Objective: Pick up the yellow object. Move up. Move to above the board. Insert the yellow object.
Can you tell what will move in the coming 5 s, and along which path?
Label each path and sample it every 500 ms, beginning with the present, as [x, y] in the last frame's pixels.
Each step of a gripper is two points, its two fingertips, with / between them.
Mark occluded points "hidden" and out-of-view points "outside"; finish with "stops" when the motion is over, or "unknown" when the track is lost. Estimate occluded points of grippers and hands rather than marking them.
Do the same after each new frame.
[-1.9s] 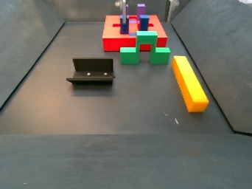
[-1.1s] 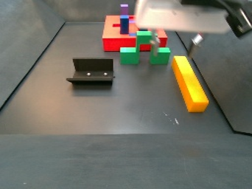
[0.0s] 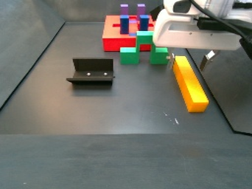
long yellow block: [189, 84] [189, 84] [189, 84] [191, 83] [192, 83] [192, 83] [193, 82] [193, 81] [201, 62] hidden hidden
gripper: [170, 67]/[200, 69] [171, 72]/[200, 74] [171, 77]/[200, 78] [172, 79]/[200, 80] [180, 80]/[192, 80] [181, 78]/[194, 79] [182, 78]/[195, 79] [181, 78]/[194, 78] [187, 60]/[201, 60] outside outside

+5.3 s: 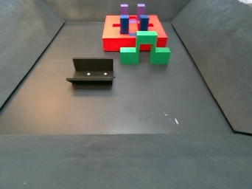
long yellow block: hidden hidden hidden hidden [134, 0] [135, 4] [134, 9] [134, 13] stops
gripper: outside outside outside outside outside [128, 2]/[138, 2] [128, 8]/[137, 8] [126, 10]/[135, 9] [129, 9]/[138, 9] stops

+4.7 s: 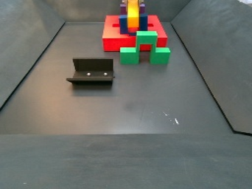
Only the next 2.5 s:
long yellow block: [133, 13] [134, 15] [134, 17] [134, 21] [134, 22] [134, 23]
gripper: [127, 10]/[136, 10] [128, 13]/[138, 13] [127, 16]/[136, 16] [128, 21]/[137, 21] [128, 22]/[137, 22] [127, 23]/[136, 23]

